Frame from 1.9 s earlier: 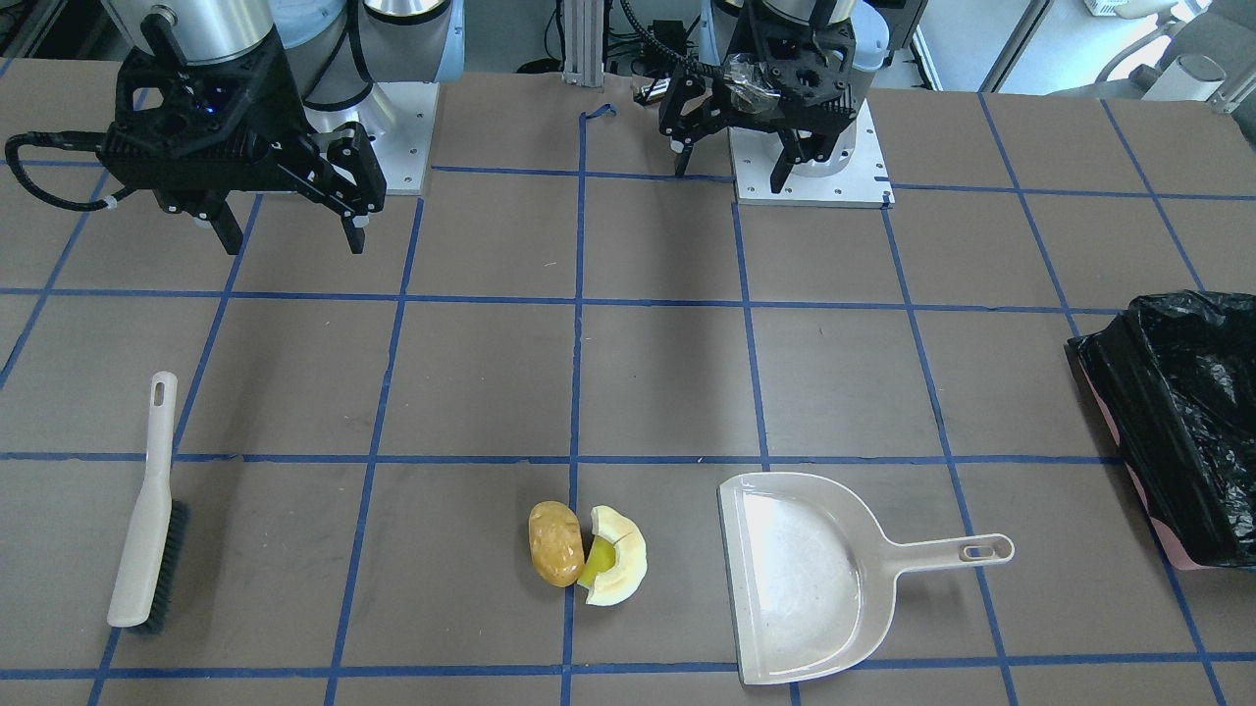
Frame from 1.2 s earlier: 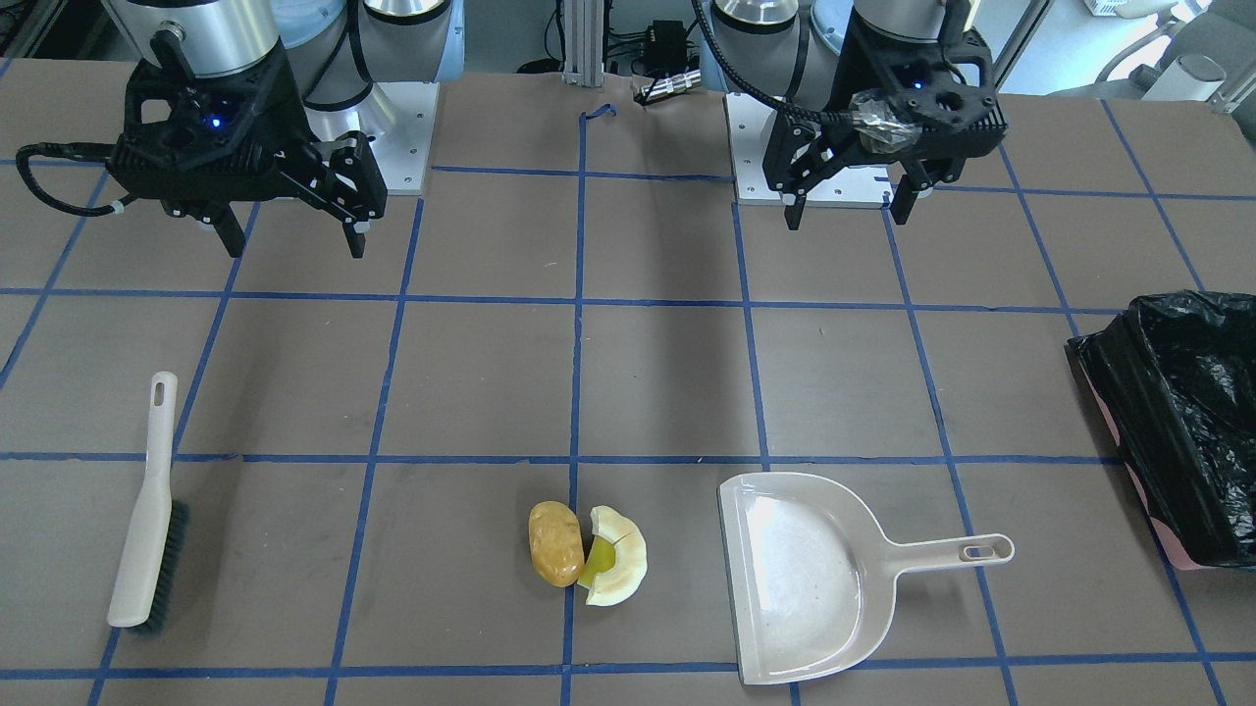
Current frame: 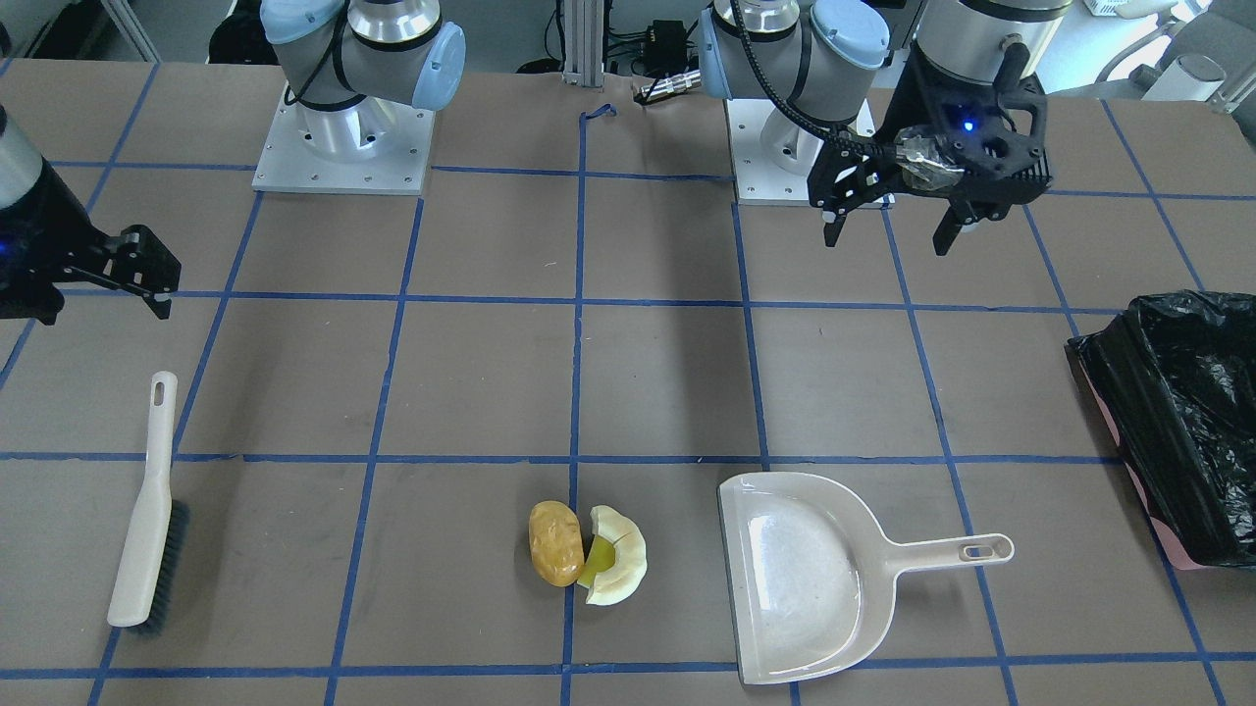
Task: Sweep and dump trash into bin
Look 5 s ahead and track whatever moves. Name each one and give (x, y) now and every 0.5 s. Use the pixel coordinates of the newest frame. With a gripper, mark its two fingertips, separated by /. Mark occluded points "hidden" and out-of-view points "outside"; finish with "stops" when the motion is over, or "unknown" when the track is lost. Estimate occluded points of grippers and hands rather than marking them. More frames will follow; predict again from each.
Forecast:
white hand brush: (149, 520) (149, 520) (149, 520) (149, 520) (149, 520) (149, 520) (149, 520) (143, 523) (188, 532) (245, 543) (336, 539)
robot's left gripper: (933, 253)/(833, 244) (1004, 352)/(913, 317) (1006, 469)/(946, 399) (986, 541)/(956, 460) (992, 601)/(970, 515) (979, 622)/(959, 538) (970, 611)/(951, 530) (964, 600)/(947, 536) (950, 582)/(944, 553) (950, 582)/(943, 552) (938, 582)/(932, 553)
robot's right gripper: (165, 315)/(59, 319) (182, 376)/(87, 380) (182, 406)/(94, 409) (199, 422)/(117, 426) (201, 420)/(124, 423) (200, 421)/(130, 424) (195, 422)/(142, 425) (179, 427)/(158, 427) (193, 441)/(171, 442) (263, 450)/(242, 450) (380, 447)/(359, 444)

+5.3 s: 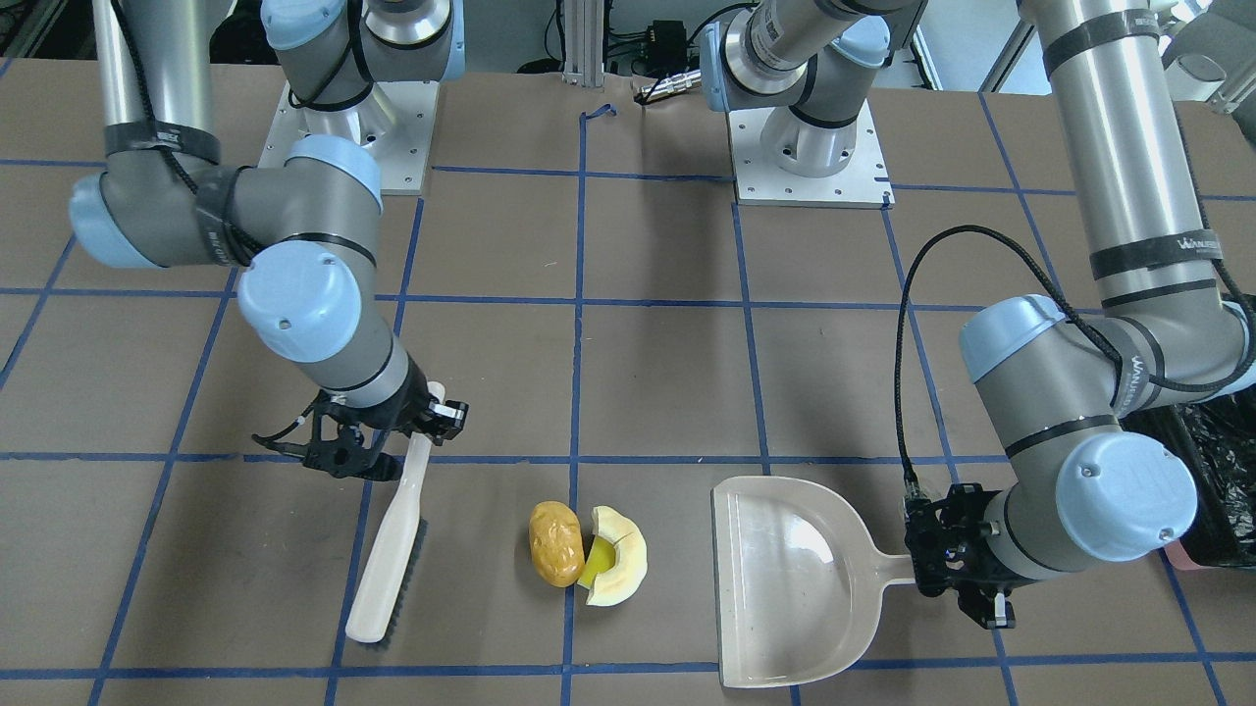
white hand brush: (395, 531) (466, 533) (538, 534) (609, 535) (668, 538) (726, 540) (749, 540) (723, 528) (680, 510) (627, 510) (575, 510)
brown potato: (555, 543) (588, 556) (620, 569) (652, 582) (702, 586) (754, 590) (775, 591) (758, 588) (739, 581) (718, 576) (698, 571)
yellow-green sponge: (597, 563) (627, 574) (657, 586) (687, 598) (736, 603) (786, 607) (808, 609) (795, 607) (780, 605) (766, 600) (753, 595)
croissant: (620, 555) (656, 569) (691, 583) (726, 597) (769, 603) (811, 607) (832, 611) (828, 613) (821, 614) stops
robot's right gripper: (437, 438)/(416, 434) (520, 410)/(500, 408) (575, 415)/(555, 412) (648, 440)/(628, 436) (721, 446)/(701, 441) (780, 443)/(759, 439) (789, 439)/(768, 434) (765, 431)/(744, 426) (722, 412)/(702, 406) (636, 407)/(615, 399) (583, 402)/(562, 395)

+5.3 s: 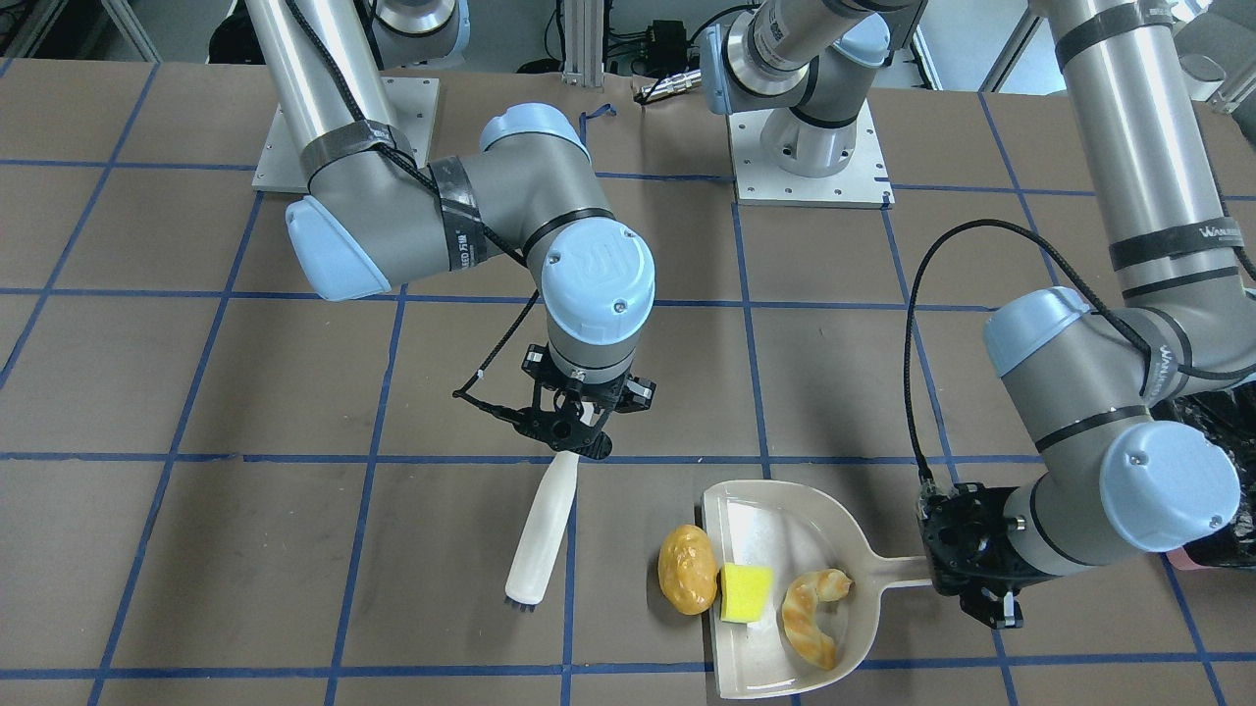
white hand brush: (547, 510) (604, 517) (661, 524) (721, 530) (778, 532) (804, 507) (809, 490) (807, 475) (805, 461) (810, 456) (818, 455)
brown potato: (687, 569) (698, 578) (710, 588) (742, 619) (774, 651) (761, 654) (760, 645) (764, 630) (768, 616) stops
yellow-green sponge: (746, 592) (754, 592) (762, 592) (780, 599) (798, 605) (796, 600) (787, 586) (776, 569) (765, 552) stops
croissant: (810, 614) (816, 613) (821, 612) (829, 611) (836, 610) (834, 610) (832, 609) stops
robot's right gripper: (600, 404)/(579, 397) (657, 422)/(638, 415) (702, 431)/(683, 425) (774, 445)/(754, 439) (817, 442)/(796, 437) (842, 412)/(822, 408) (855, 390)/(835, 385) (857, 375)/(836, 369) (865, 358)/(845, 351) (883, 350)/(861, 343) (892, 350)/(870, 342)

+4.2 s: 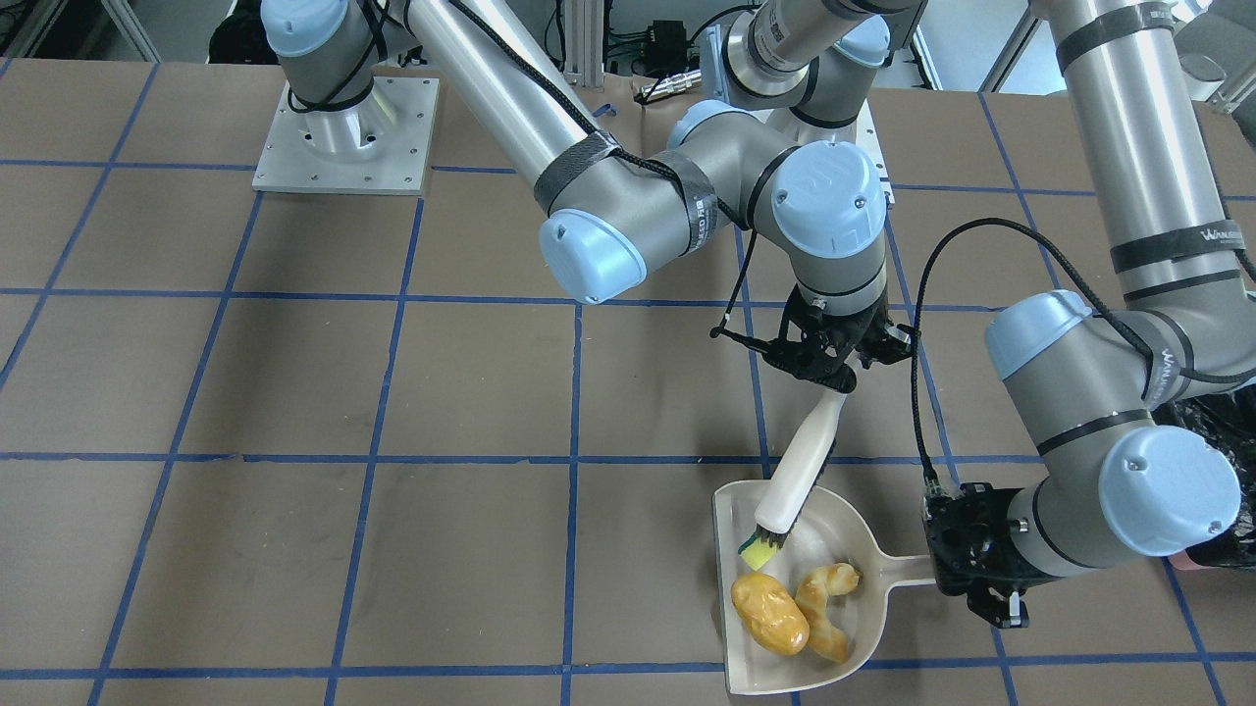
white hand brush: (805, 457) (813, 456) (818, 457) (817, 462) (815, 470) (813, 483) (776, 476) (727, 463) (651, 458) (490, 480) (329, 501)
white dustpan: (816, 582) (816, 582) (816, 582) (815, 581) (814, 580) (814, 580) (821, 583) (829, 587) (862, 589) (968, 585) (1073, 581)
brown potato: (769, 612) (769, 610) (769, 608) (769, 608) (770, 616) (771, 636) (782, 646) (797, 652) (841, 657) (971, 659) (1101, 661)
yellow-green sponge: (761, 547) (768, 547) (772, 549) (768, 553) (768, 563) (774, 581) (787, 589) (803, 592) (841, 593) (949, 589) (1057, 585)
croissant: (824, 608) (824, 608) (824, 608) (823, 607) (822, 606) (821, 606) (830, 609) (842, 613) (879, 613) (990, 603) (1100, 593)
robot's left gripper: (945, 585)/(938, 555) (944, 584)/(937, 555) (943, 584)/(936, 554) (943, 583)/(936, 554) (942, 582)/(935, 553) (942, 582)/(936, 553) (942, 582)/(935, 552) (944, 583)/(937, 553) (972, 585)/(962, 556) (1030, 583)/(1016, 554) (1181, 555)/(1161, 525)
robot's right gripper: (868, 357)/(847, 350) (888, 349)/(866, 341) (894, 350)/(872, 342) (889, 357)/(867, 350) (880, 366)/(858, 359) (871, 393)/(850, 387) (888, 369)/(867, 361) (825, 369)/(805, 359) (719, 362)/(699, 353) (565, 358)/(543, 350) (389, 384)/(364, 380)

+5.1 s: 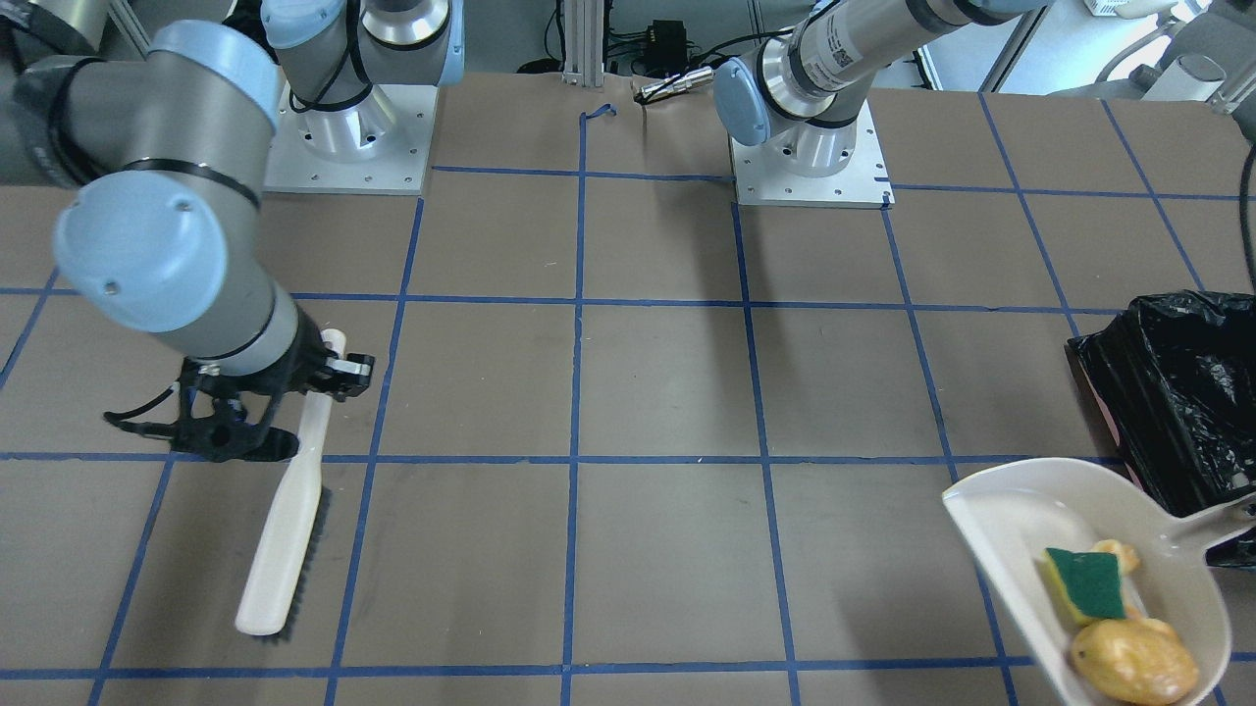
white hand brush: (291, 506) (178, 547) (135, 560) (135, 555) (141, 545) (145, 539) stops
white dustpan: (1099, 580) (1212, 481) (1254, 399) (1254, 335) (1254, 300) hidden hidden hidden hidden hidden (1191, 413)
brown potato: (1132, 661) hidden hidden hidden hidden hidden hidden (1207, 439) hidden hidden hidden
yellow-green sponge: (1083, 584) (1207, 498) hidden hidden hidden hidden hidden (1230, 395) (1219, 375) hidden hidden
croissant: (1127, 590) hidden hidden hidden hidden hidden hidden hidden (1170, 388) hidden hidden
robot's left gripper: (1234, 538)/(1212, 507) outside outside outside outside outside outside outside outside outside outside
robot's right gripper: (344, 392)/(319, 390) (209, 440)/(185, 439) (187, 461)/(165, 461) (179, 454)/(156, 454) (181, 446)/(160, 446) (190, 444)/(158, 444) (187, 443)/(106, 443) (116, 396)/(21, 386) (128, 357)/(27, 344) (218, 326)/(111, 319) (312, 305)/(204, 308)

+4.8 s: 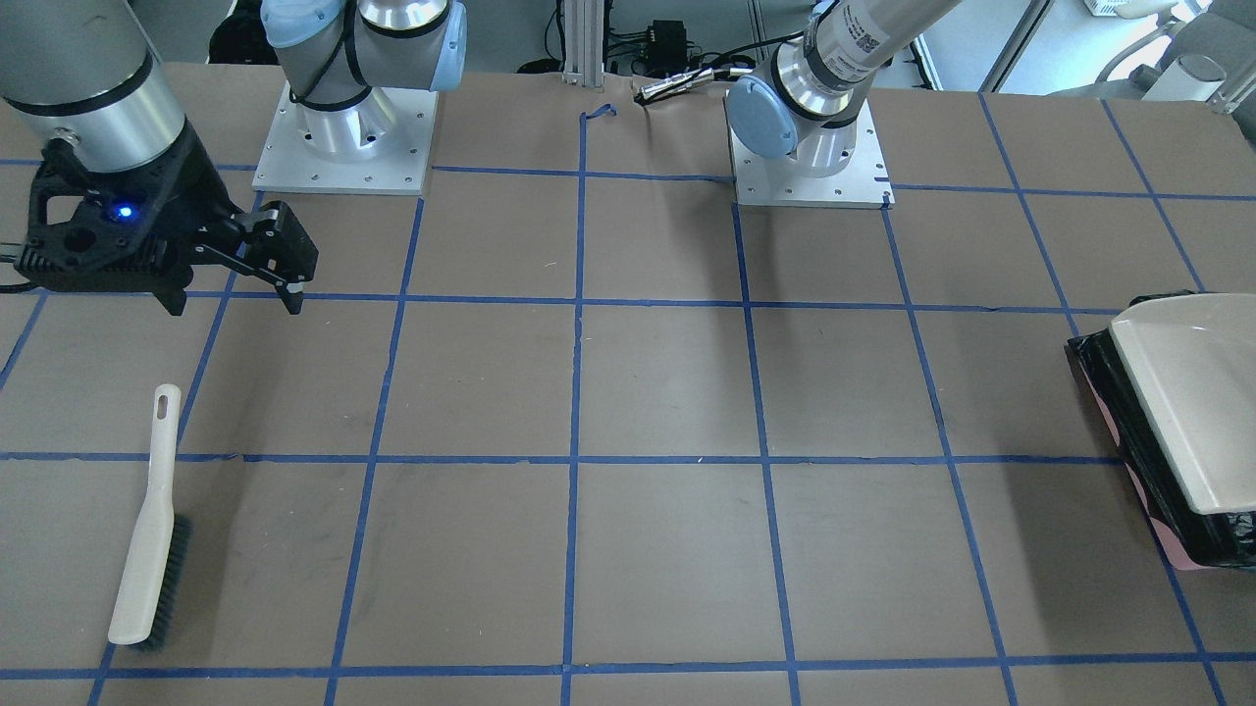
white dustpan: (1236, 398) (1093, 445) (949, 492) (805, 539) (805, 545) (811, 549) stops
robot's left gripper: outside (1252, 473)/(1234, 441) (1020, 526)/(1012, 496) (927, 544)/(921, 515) (942, 558)/(937, 529) (940, 558)/(935, 530) (949, 574)/(936, 519) (994, 537)/(959, 446) (1043, 408)/(975, 320) (1039, 323)/(946, 263) (972, 270)/(872, 245)
robot's right gripper: (297, 308)/(189, 309) (320, 304)/(214, 307) stops

